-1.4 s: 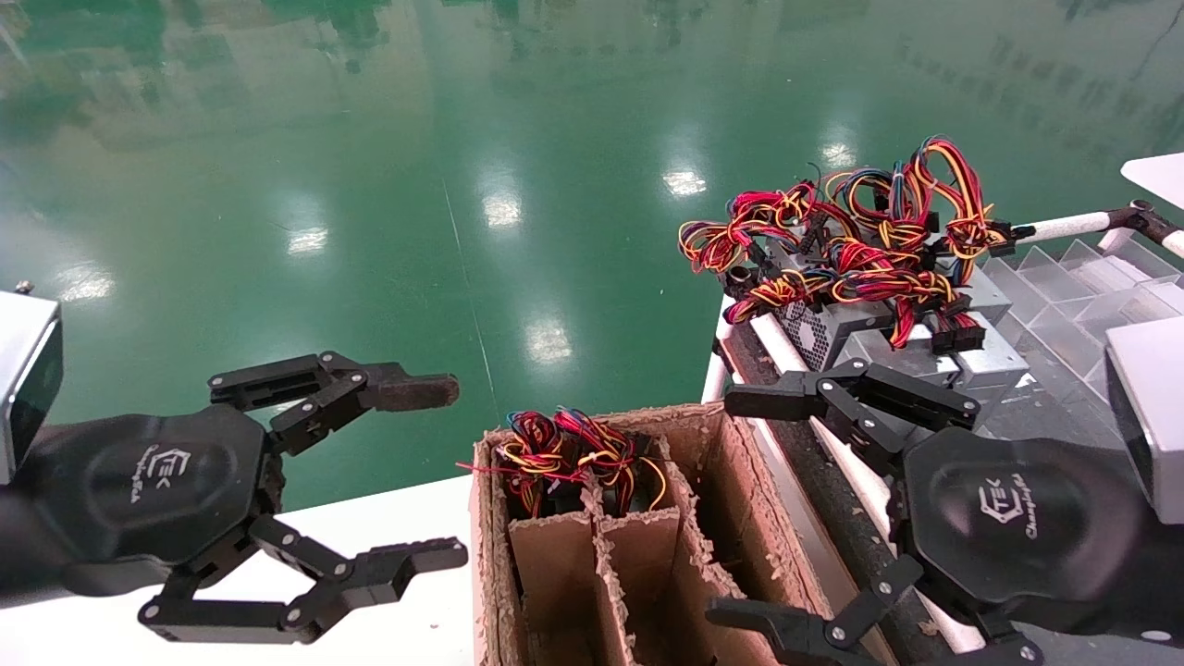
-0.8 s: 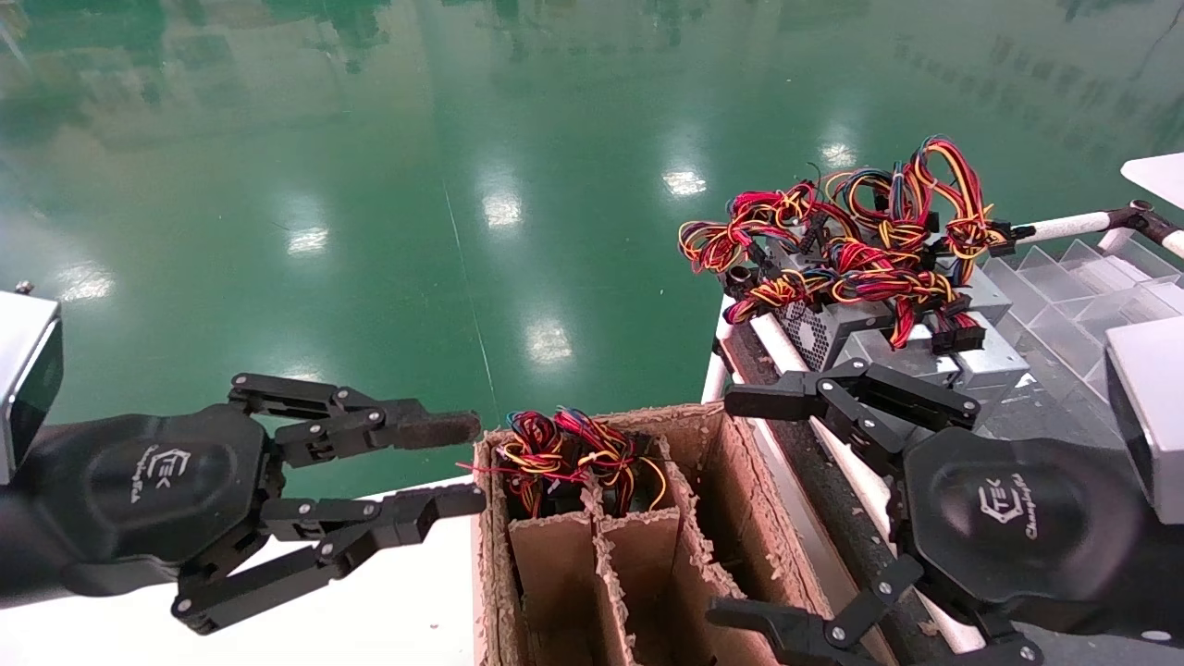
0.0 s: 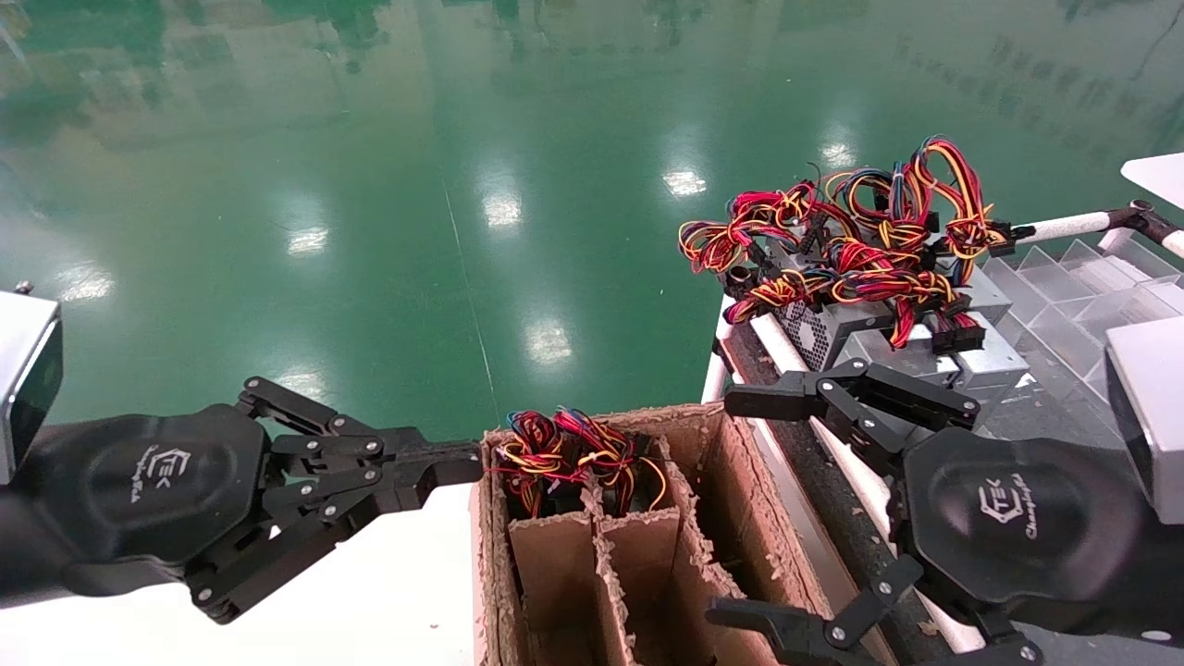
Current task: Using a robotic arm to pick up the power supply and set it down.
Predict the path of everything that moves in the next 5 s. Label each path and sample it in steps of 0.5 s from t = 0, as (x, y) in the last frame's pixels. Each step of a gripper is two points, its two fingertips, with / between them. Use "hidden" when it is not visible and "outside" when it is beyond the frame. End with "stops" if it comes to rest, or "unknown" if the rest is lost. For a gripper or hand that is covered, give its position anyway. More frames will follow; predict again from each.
grey power supply with coloured cables: (622, 481) (622, 481) (622, 481) (622, 481) (622, 481) (622, 479) (635, 451) (738, 360) (956, 225) (1083, 170) (1076, 233)
robot's left gripper: (484, 467)/(484, 454) (483, 477)/(482, 445) (473, 518)/(472, 411) (453, 558)/(454, 385) (443, 572)/(447, 377) stops
robot's right gripper: (714, 606)/(724, 439) (701, 523)/(726, 410) (632, 479)/(668, 409) (593, 466)/(627, 404) (585, 450)/(609, 408) (580, 442)/(590, 424) (605, 382)/(609, 374) (701, 207)/(707, 199) outside outside outside

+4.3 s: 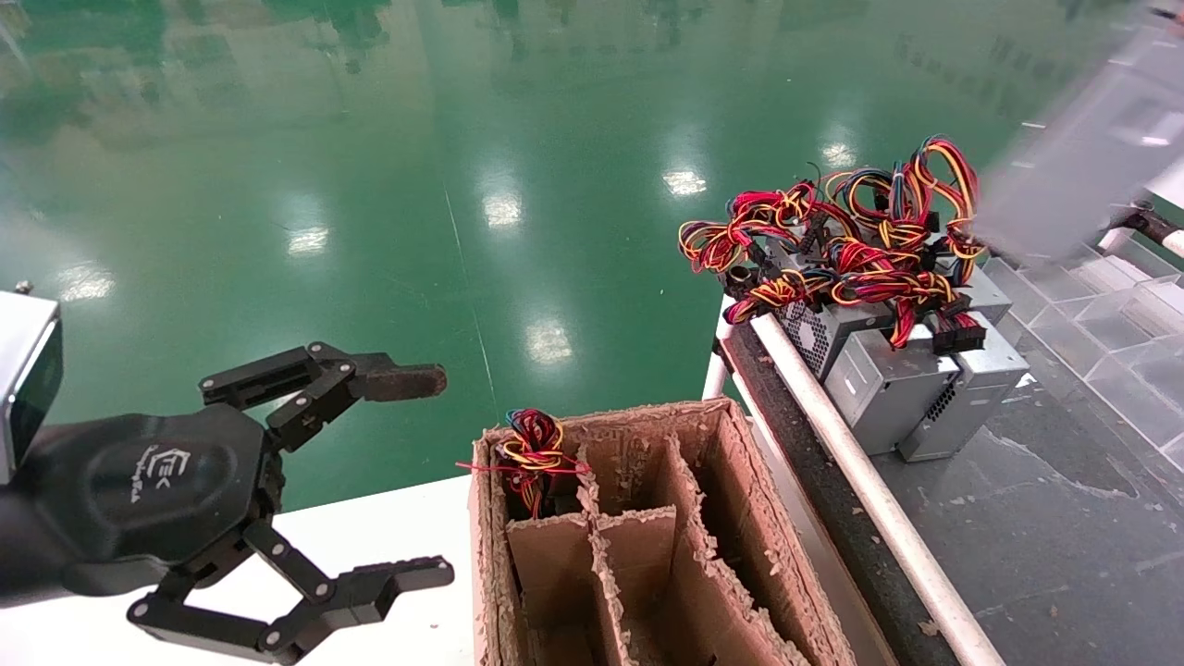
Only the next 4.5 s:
grey power supply with coloured cables: (1086, 144) (1079, 208) (1072, 271) (1066, 335) (1017, 343) (1006, 352) stops
robot's right gripper: outside outside outside (1127, 184)/(1135, 181) (1060, 196)/(1067, 193) (1062, 184)/(1079, 177) (1055, 151)/(1095, 131) (962, 205)/(1011, 157) (862, 299)/(902, 221) (764, 460)/(786, 339)

